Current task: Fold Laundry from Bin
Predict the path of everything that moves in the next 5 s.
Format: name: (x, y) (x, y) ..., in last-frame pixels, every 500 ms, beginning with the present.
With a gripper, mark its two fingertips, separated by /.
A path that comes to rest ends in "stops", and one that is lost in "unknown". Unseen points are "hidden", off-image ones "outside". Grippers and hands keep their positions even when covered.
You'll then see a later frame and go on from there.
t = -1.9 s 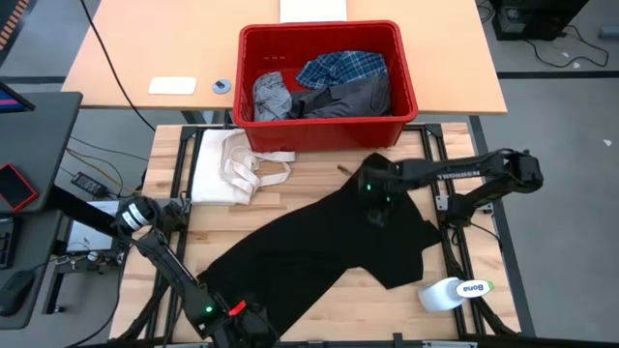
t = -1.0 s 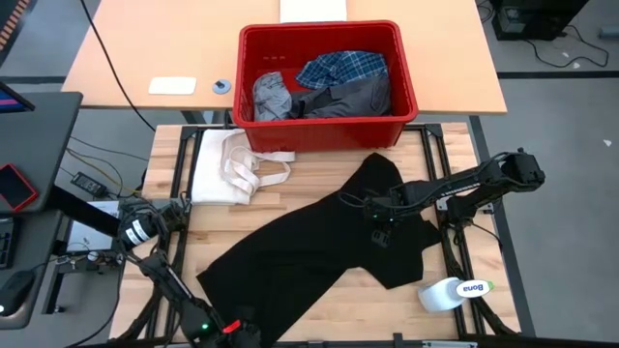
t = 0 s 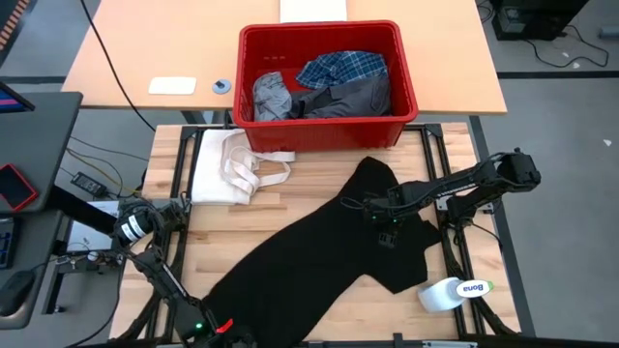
black T-shirt: (321, 255) (322, 255) (322, 255) (322, 255) (316, 249) (302, 241) (302, 241) (302, 241) (302, 241) (302, 241) (316, 248)
robot's left gripper: outside outside (251, 318)/(253, 330) (237, 303)/(237, 314) (212, 275)/(213, 285) (205, 270)/(208, 279) (228, 272)/(233, 280) (229, 275)/(233, 284) stops
robot's right gripper: (384, 230)/(386, 224) (384, 228)/(387, 222) (386, 228)/(389, 222) (387, 228)/(389, 223) (388, 220)/(390, 214) (388, 208)/(391, 202) (414, 238)/(417, 231) (410, 242)/(410, 233) (414, 245)/(413, 237) (413, 243)/(413, 242) (434, 263)/(434, 263)

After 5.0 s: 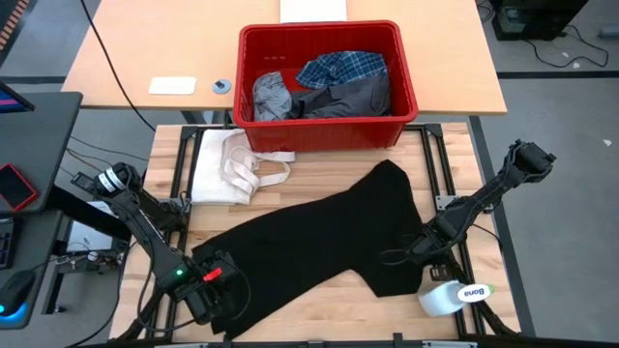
robot's left gripper: (228, 276)/(232, 286) (229, 278)/(233, 288) (230, 277)/(234, 287) (231, 276)/(233, 287) (230, 277)/(234, 287) (230, 277)/(233, 287) (232, 275)/(235, 285) (236, 270)/(240, 280) stops
robot's right gripper: (434, 263)/(434, 263) (432, 264)/(431, 254) (429, 255)/(430, 245) (430, 255)/(430, 255) (431, 261)/(434, 255) (422, 263)/(422, 262) (387, 235)/(387, 234) (374, 203)/(377, 202) (388, 216)/(393, 211) (365, 212)/(365, 202) (349, 215)/(349, 203)

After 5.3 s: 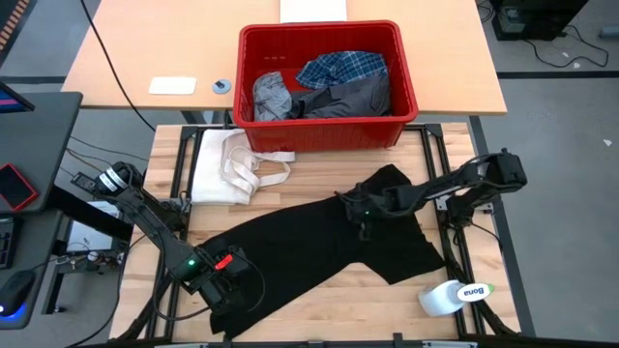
robot's left gripper: (240, 270)/(244, 280) (240, 271)/(243, 281) (239, 272)/(243, 282) (239, 272)/(242, 282) (240, 271)/(243, 281) (240, 271)/(243, 281) (240, 271)/(243, 281) (239, 272)/(242, 282) (241, 275)/(244, 284) (250, 268)/(254, 278) (282, 232)/(286, 241)
robot's right gripper: (348, 219)/(348, 208) (350, 214)/(350, 213) (350, 217)/(351, 209) (348, 210)/(350, 203) (347, 203)/(350, 196) (350, 210)/(351, 202) (350, 207)/(351, 199) (351, 204)/(351, 203) (357, 210)/(357, 210) (358, 208)/(359, 205) (362, 208)/(365, 201)

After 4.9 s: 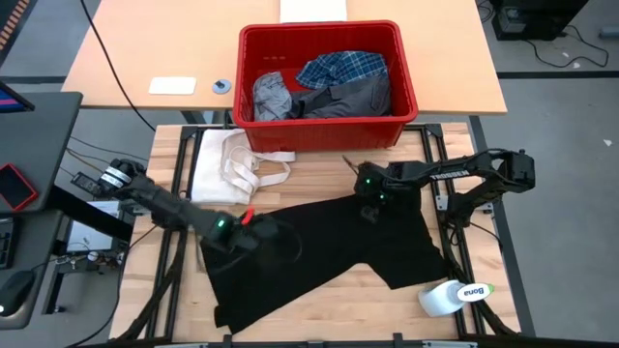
robot's left gripper: (274, 239)/(278, 248) (293, 215)/(296, 223) (297, 205)/(300, 213) (296, 205)/(300, 214) (295, 206)/(298, 214) (295, 207)/(298, 215) (295, 208)/(298, 216) (293, 208)/(296, 216) (304, 212)/(306, 222) (342, 230)/(341, 240) (392, 255)/(391, 266)
robot's right gripper: (360, 210)/(363, 203) (368, 200)/(369, 193) (360, 213)/(360, 206) (361, 212)/(361, 205) (363, 209)/(363, 208) (364, 194)/(364, 193) (360, 173)/(362, 170) (365, 199)/(368, 189) (397, 254)/(399, 244) (400, 246)/(405, 236) (413, 221)/(418, 214)

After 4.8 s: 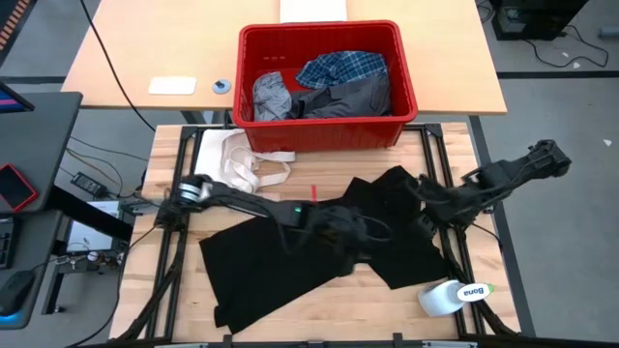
black T-shirt: (319, 244) (319, 244) (319, 244) (317, 245) (313, 246) (307, 245) (303, 243) (299, 240) stops
robot's left gripper: (374, 247)/(373, 257) (394, 271)/(392, 281) (387, 272)/(384, 281) (379, 274)/(379, 274) (374, 246)/(374, 247) (352, 201)/(353, 202) (349, 190)/(349, 191) (347, 195)/(348, 195) (347, 196)/(348, 196) (347, 197)/(348, 197) (354, 207)/(354, 208)
robot's right gripper: (410, 226)/(416, 218) (410, 208)/(413, 202) (409, 204)/(412, 197) (411, 206)/(413, 199) (414, 220)/(416, 209) (400, 240)/(402, 229) (392, 233)/(396, 223) (388, 240)/(390, 230) (386, 242)/(388, 235) (398, 242)/(398, 242) (403, 197)/(403, 196)

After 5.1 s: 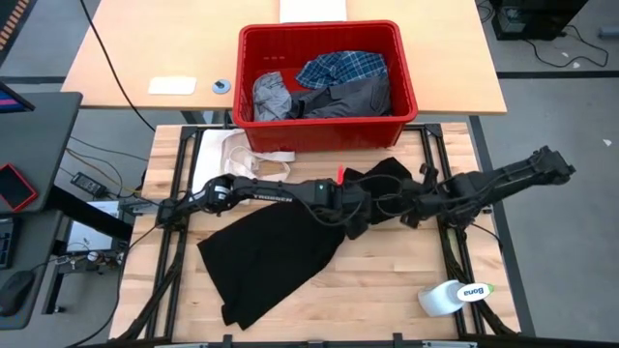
robot's left gripper: (348, 208)/(348, 209) (335, 208)/(335, 208) (326, 197)/(327, 198) (329, 200)/(332, 205) (321, 205)/(325, 217) (342, 221)/(343, 234) (351, 237)/(352, 248) (338, 237)/(338, 248) (311, 233)/(311, 244) (280, 235)/(283, 245) (281, 243)/(286, 253)
robot's right gripper: (402, 190)/(402, 190) (391, 177)/(391, 177) (372, 162)/(373, 162) (378, 171)/(382, 167) (386, 182)/(391, 175) (382, 197)/(386, 191) (389, 190)/(394, 183) (391, 178)/(397, 172) (376, 202)/(381, 196) (367, 203)/(372, 197) (378, 197)/(383, 193)

